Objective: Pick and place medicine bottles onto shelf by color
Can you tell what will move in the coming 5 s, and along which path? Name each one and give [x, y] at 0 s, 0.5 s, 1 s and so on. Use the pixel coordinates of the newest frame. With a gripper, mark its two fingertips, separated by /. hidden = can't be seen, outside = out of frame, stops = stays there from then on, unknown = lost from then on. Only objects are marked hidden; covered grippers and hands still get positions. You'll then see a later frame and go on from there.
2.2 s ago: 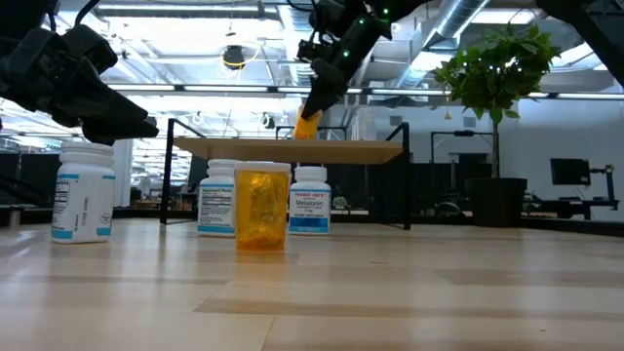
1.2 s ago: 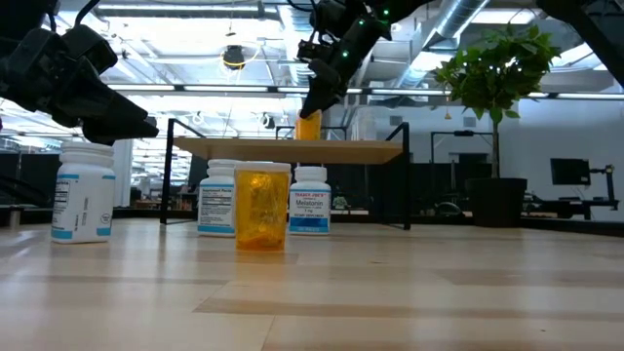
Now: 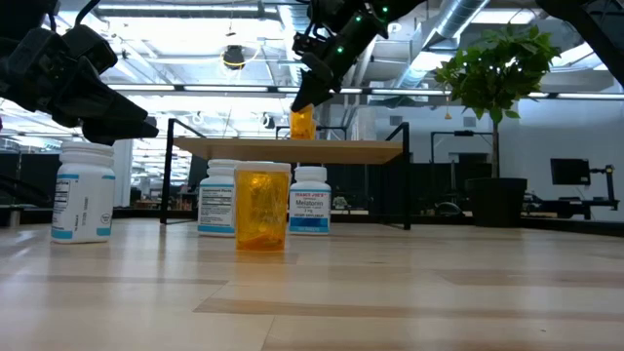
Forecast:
robot's right gripper: [290, 110]/[297, 112] [296, 115]/[304, 116] [285, 107]/[293, 106] [314, 109]/[318, 105] [321, 121]/[325, 119] [313, 118]/[317, 116] [312, 94]/[315, 95] [278, 5]/[273, 25] [208, 34]/[218, 69] [216, 103]/[229, 126] [245, 124]/[262, 141]

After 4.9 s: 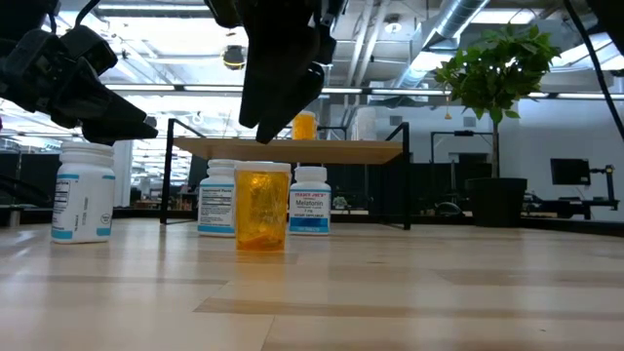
amber pill bottle with white cap: [261, 206] [261, 206] [261, 206] [261, 206] [261, 206] [261, 206] [261, 206] [261, 206] [264, 206] [276, 207] [284, 208]
robot's right gripper: [245, 123]/[262, 141] [251, 149]/[267, 161] [249, 155]/[265, 163] [249, 153]/[265, 162] [237, 113]/[255, 134] [243, 108]/[260, 130] [252, 132]/[266, 145] [249, 131]/[261, 143] [239, 158]/[253, 165] [259, 168]/[268, 172] [271, 188]/[278, 188]

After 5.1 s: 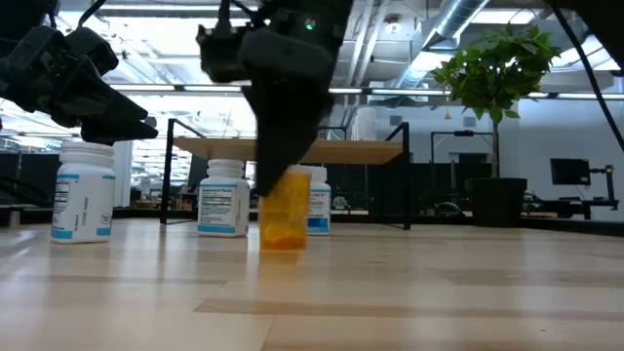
amber pill bottle with white cap: [285, 208] [304, 198] [299, 154] [292, 111] [302, 119] [305, 122] stops
robot's right gripper: [266, 191]/[275, 190] [288, 187]/[291, 187] [276, 109]/[278, 118] [279, 93]/[281, 97] [292, 110]/[295, 110] [294, 113]/[298, 113] [293, 112]/[296, 112] [292, 112]/[297, 112] [285, 108]/[291, 105] [271, 74]/[277, 68] [382, 44]/[376, 53]

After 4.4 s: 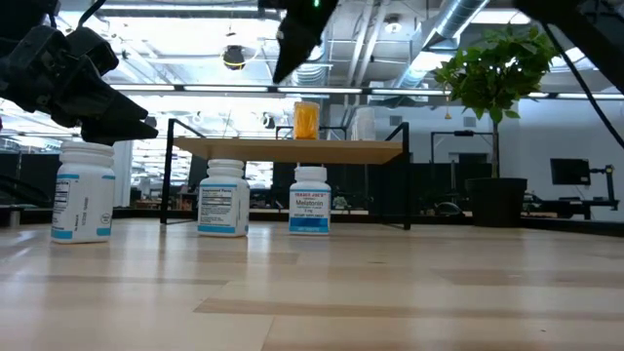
white melatonin bottle: [84, 193] [84, 193] [84, 193] [84, 193] [84, 193] [84, 193] [84, 193] [82, 193] [78, 192] [77, 193] [116, 195]
robot's left gripper: [156, 134]/[147, 118] [156, 134]/[147, 119] [158, 132]/[148, 116] [128, 86]/[101, 63] [122, 98]/[84, 80] [116, 134]/[68, 115] [117, 173]/[67, 166] [117, 200]/[60, 197] [110, 200]/[73, 195] [118, 197]/[54, 201] [179, 137]/[123, 150]
robot's right gripper: [274, 85]/[280, 78] [363, 46]/[361, 54] [503, 68]/[494, 80] [478, 70]/[470, 96] [445, 114]/[455, 131] [459, 124]/[463, 136] [464, 127]/[467, 138] [469, 129]/[471, 139] stops

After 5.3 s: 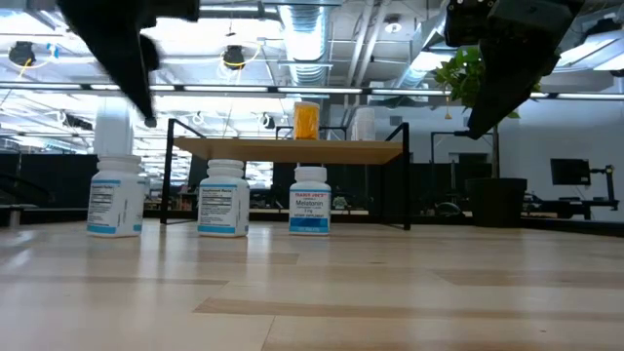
white melatonin bottle: [116, 196] [116, 196] [116, 196] [117, 196] [121, 195] [121, 195] [111, 195] [111, 195] [125, 196] [137, 196] [137, 196]
robot's left gripper: [156, 118]/[147, 104] [119, 141]/[141, 137] [120, 143]/[142, 140] [118, 154]/[140, 154] [118, 163]/[140, 163] [126, 167]/[131, 169] [123, 166]/[101, 168] [150, 163]/[117, 167] [160, 161]/[116, 167] [174, 97]/[121, 97] [109, 101]/[87, 93]
robot's right gripper: [469, 130]/[471, 140] [470, 130]/[471, 139] [471, 131]/[472, 140] [476, 134]/[475, 141] [480, 136]/[479, 143] [483, 138]/[481, 144] [483, 138]/[481, 144] [483, 138]/[481, 144] [475, 133]/[475, 141] stops

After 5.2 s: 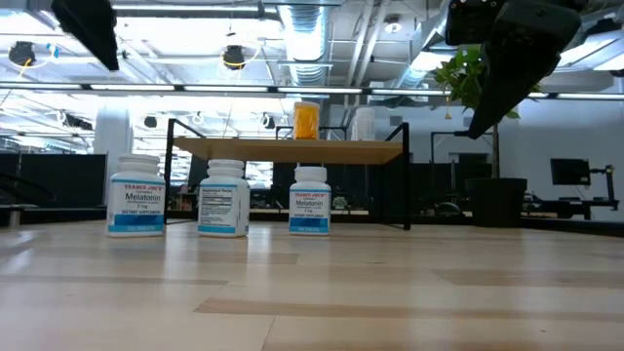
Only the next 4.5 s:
white melatonin bottle: [137, 196] [137, 196] [137, 196] [152, 180] [190, 141] [228, 102] [247, 96] [255, 113] [262, 130] [262, 130]
robot's left gripper: [120, 71]/[117, 56] [135, 121]/[140, 105] [140, 160]/[144, 156] [140, 179]/[143, 180] [163, 113]/[163, 109] [231, 43]/[233, 42] [249, 116]/[246, 117] [253, 122]/[249, 121] [259, 120]/[253, 120] [263, 115]/[254, 119]

